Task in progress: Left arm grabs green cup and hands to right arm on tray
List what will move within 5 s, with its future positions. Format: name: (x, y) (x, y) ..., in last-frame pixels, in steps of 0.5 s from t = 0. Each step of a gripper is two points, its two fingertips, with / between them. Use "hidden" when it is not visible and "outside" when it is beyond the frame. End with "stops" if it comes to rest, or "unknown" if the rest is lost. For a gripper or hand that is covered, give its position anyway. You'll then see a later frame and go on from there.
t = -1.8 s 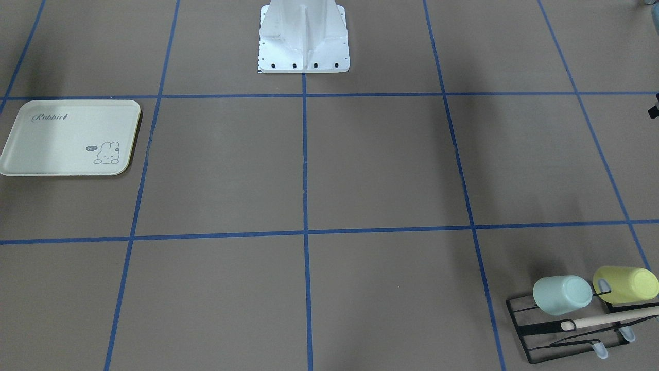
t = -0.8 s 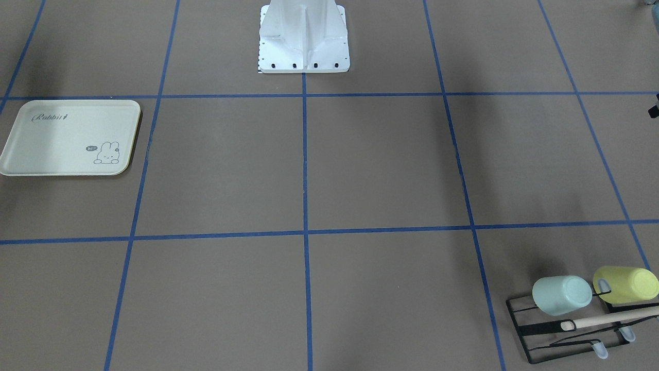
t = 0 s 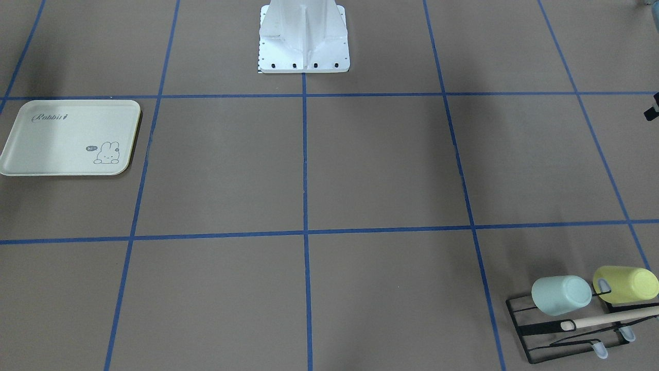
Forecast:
robot's left gripper: outside/(647, 117) outside/(631, 137) (613, 169)/(575, 169) (586, 218)/(544, 221) (586, 250)/(543, 254) (585, 269)/(542, 273) (588, 277)/(545, 281) (589, 282)/(546, 285) (589, 285)/(545, 288) (589, 287)/(545, 290) (590, 290)/(548, 293)

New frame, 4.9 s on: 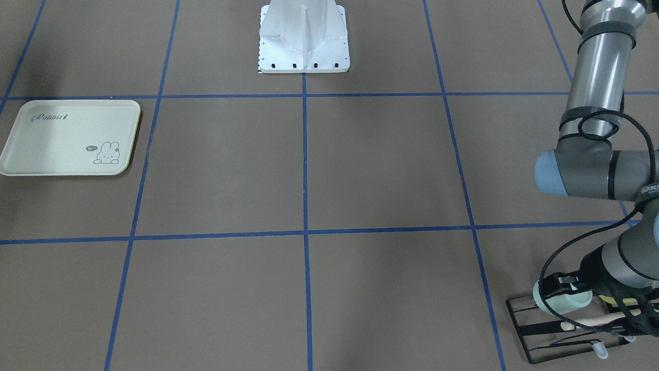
pale green cup: (562, 295) (573, 276) (584, 256) (595, 237) (482, 190) (368, 143) (305, 125) (285, 134) (283, 124) (283, 111) (282, 95)
robot's left gripper: (590, 289)/(547, 293) (584, 291)/(551, 294) (615, 277)/(580, 279) (624, 230)/(587, 234) (493, 157)/(465, 164) (367, 110)/(343, 115) (320, 118)/(298, 123) (304, 126)/(285, 131) (299, 125)/(284, 130) (297, 117)/(284, 121) (297, 87)/(292, 93)
robot's right gripper: outside outside outside outside outside outside (26, 146)/outside (100, 175)/(60, 191) (158, 168)/(123, 179) (187, 158)/(161, 174) (201, 116)/(187, 136)

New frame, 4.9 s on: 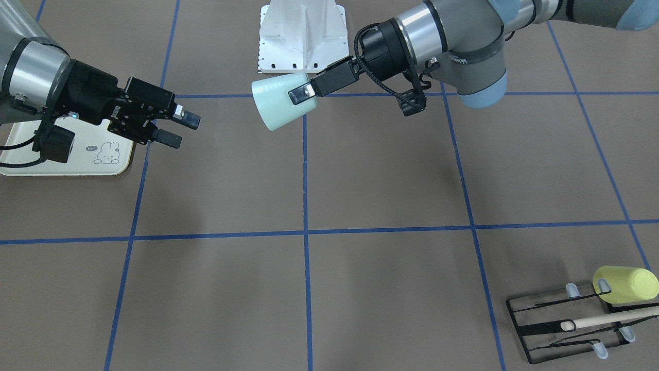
pale green cup: (283, 101) (275, 63) (264, 36) (249, 25) (234, 15) (229, 14) (225, 13) (217, 16) (191, 57) (155, 118) (105, 158)
robot's left gripper: (298, 93)/(292, 99) (288, 55)/(287, 64) (278, 22)/(277, 32) (252, 3)/(251, 14) (245, 8)/(244, 19) (242, 15)/(241, 27) (239, 16)/(237, 29) (246, 11)/(244, 28) (280, 33)/(275, 40) (348, 106)/(336, 108) (428, 146)/(416, 150)
robot's right gripper: (199, 124)/(182, 143) (219, 74)/(218, 101) (219, 41)/(227, 74) (220, 28)/(232, 62) (218, 16)/(231, 51) (223, 17)/(232, 39) (226, 22)/(230, 32) (222, 30)/(223, 32) (204, 59)/(205, 60) (170, 131)/(171, 132) (83, 168)/(83, 169)

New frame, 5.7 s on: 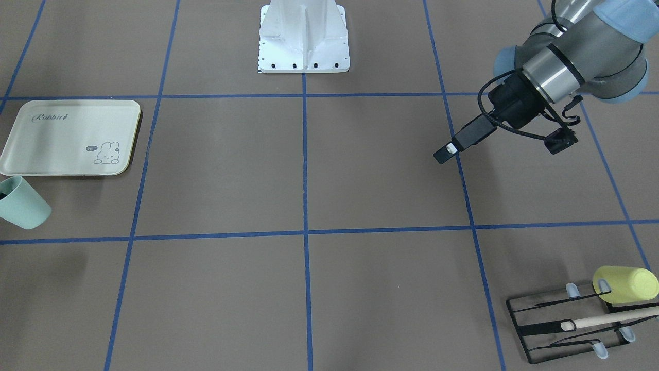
pale green cup: (22, 203) (31, 174) (40, 144) (49, 123) (55, 124) (61, 125) stops
robot's left gripper: (448, 154)/(437, 160) (456, 161)/(444, 167) (458, 165)/(446, 171) (458, 164)/(446, 170) (457, 163)/(445, 169) (457, 163)/(444, 168) (460, 164)/(449, 170) (497, 174)/(481, 177) (613, 189)/(583, 187) outside outside
robot's right gripper: (12, 205)/(11, 206) (7, 172)/(6, 172) (23, 133)/(22, 133) (40, 128)/(39, 128) (52, 127)/(50, 128) (56, 131)/(51, 132) (55, 122)/(28, 126) (10, 109)/outside outside outside outside

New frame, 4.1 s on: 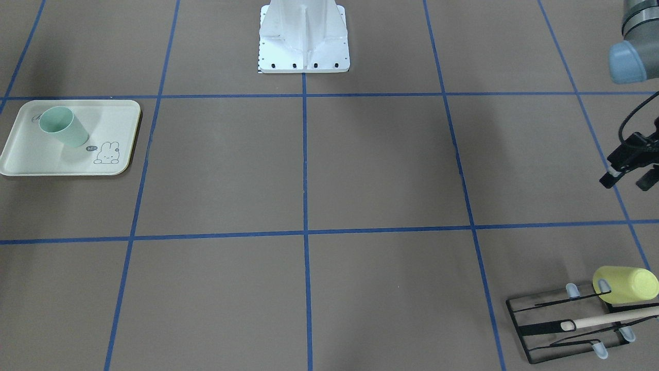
robot's left gripper: (636, 188)/(603, 185) outside outside outside outside outside outside/(656, 100) stops

